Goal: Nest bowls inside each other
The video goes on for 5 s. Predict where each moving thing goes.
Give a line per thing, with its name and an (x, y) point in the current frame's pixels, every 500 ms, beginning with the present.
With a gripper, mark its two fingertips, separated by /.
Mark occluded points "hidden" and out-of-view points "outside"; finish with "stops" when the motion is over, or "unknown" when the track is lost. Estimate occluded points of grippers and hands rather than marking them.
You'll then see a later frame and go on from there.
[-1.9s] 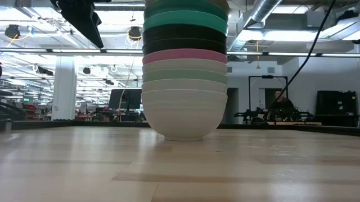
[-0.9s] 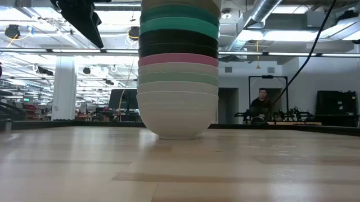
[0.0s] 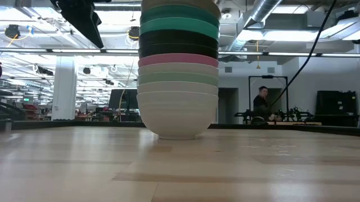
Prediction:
left gripper: (100, 48)/(103, 47) (100, 48)/(103, 47) (100, 48)/(103, 47) (100, 48)/(103, 47) (100, 48)/(103, 47) (100, 48)/(103, 47) outside outside outside outside (97, 40)/(95, 31)

